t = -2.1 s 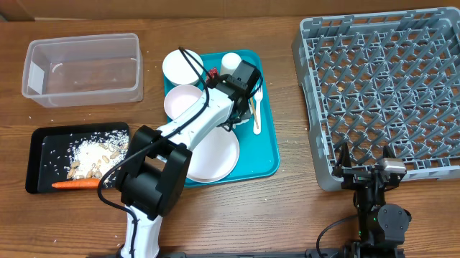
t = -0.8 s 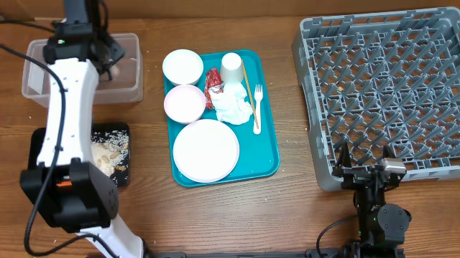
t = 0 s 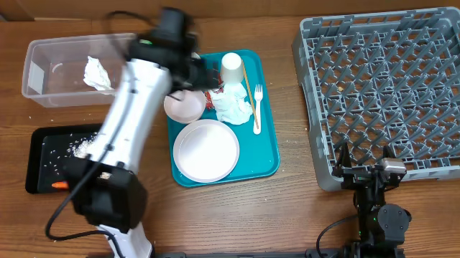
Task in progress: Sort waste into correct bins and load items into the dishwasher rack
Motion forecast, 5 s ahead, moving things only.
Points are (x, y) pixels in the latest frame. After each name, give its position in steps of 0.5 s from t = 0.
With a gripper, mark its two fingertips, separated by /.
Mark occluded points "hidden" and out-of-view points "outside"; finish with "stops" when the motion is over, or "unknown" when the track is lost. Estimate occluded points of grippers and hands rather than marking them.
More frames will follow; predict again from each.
large crumpled white napkin: (231, 104) (231, 104) hidden hidden hidden (234, 49) (182, 59) (129, 68) (77, 78) stops
robot's left gripper: (185, 87)/(220, 82) (218, 112)/(250, 118) (219, 104)/(249, 111) (221, 109)/(246, 116) (231, 113)/(231, 113) (216, 59)/(216, 59) (122, 43)/(122, 43) (71, 76)/(102, 56) (140, 68)/(170, 56) (202, 80)/(233, 82) (204, 91)/(231, 96)

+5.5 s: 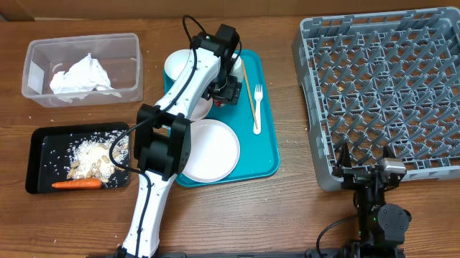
robot's left gripper: (206, 96)/(232, 101) (190, 100)/(215, 105) (195, 93)/(223, 96) (203, 93)/(225, 95) (202, 95)/(223, 96) (203, 96)/(220, 97) (203, 97)/(219, 97) (204, 96)/(215, 96) (209, 96)/(209, 96) (206, 97)/(216, 97) (208, 103)/(225, 104)

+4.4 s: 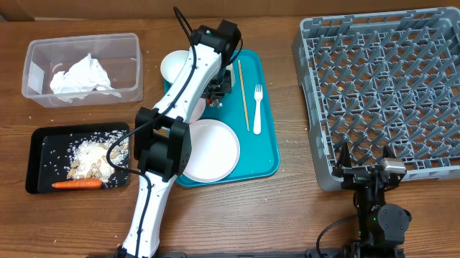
robot's left gripper: (205, 96)/(213, 96) (209, 101)/(225, 102) (211, 103)/(233, 104) (212, 96)/(235, 97) (210, 90)/(233, 92) (214, 62)/(241, 63) (166, 40)/(204, 31) (61, 70)/(94, 41) (67, 72)/(97, 42) stops
robot's right gripper: (345, 143)/(384, 147) (345, 143)/(384, 147) (345, 143)/(384, 147) (345, 143)/(384, 147) (345, 143)/(384, 147) (345, 143)/(384, 147) (345, 143)/(384, 147) (345, 143)/(384, 147) (326, 148)/(363, 136) (308, 192)/(321, 157) (318, 141)/(337, 120)

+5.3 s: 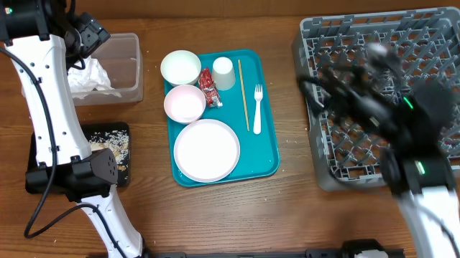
white cup: (224, 74) (224, 74) (224, 74) (223, 73) (223, 73) (223, 73) (240, 50) (320, 39) (391, 49) (397, 63) (403, 77)
robot's right gripper: (296, 77)/(319, 65) (224, 55)/(257, 50) (210, 64)/(239, 58) (208, 71)/(237, 65) (209, 69)/(236, 64) (212, 68)/(233, 64) (225, 50)/(245, 48) (321, 8)/(344, 12) (428, 34)/(456, 49) (410, 39)/(442, 56) (309, 55)/(338, 61)

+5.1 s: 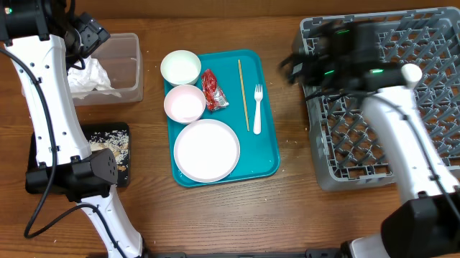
pale pink plate: (206, 150) (206, 150) (205, 151) (243, 115) (291, 70) (367, 35) (386, 38) (390, 36) (390, 44) (389, 50) (387, 55)
robot's right gripper: (279, 69)/(309, 71) (223, 132)/(250, 128) (225, 151)/(240, 149) (250, 151)/(250, 151) (308, 85)/(309, 85) (419, 41)/(420, 41) (427, 36)/(428, 36) (425, 40)/(425, 40) (429, 40)/(430, 40) (370, 43)/(389, 42) (247, 68)/(272, 63)

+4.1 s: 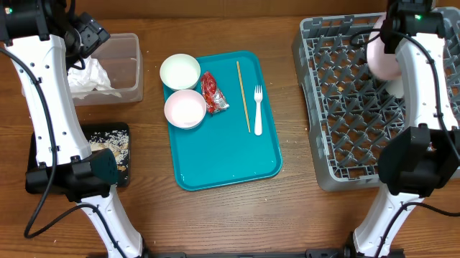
pale pink plate: (390, 46) (388, 51) (387, 56) stops
wooden chopstick: (244, 97) (244, 97) (244, 97) (244, 97) (244, 97) (244, 97) (243, 97) (243, 97) (264, 63) (327, 51) (314, 70)
robot's right gripper: (419, 40)/(431, 40) (344, 46)/(368, 45) (238, 77)/(262, 73) (233, 97)/(251, 94) (235, 107)/(248, 104) (235, 110)/(249, 106) (242, 109)/(247, 108) (247, 112)/(247, 112) (272, 67)/(272, 67) (334, 65)/(334, 65) (323, 78)/(336, 78)

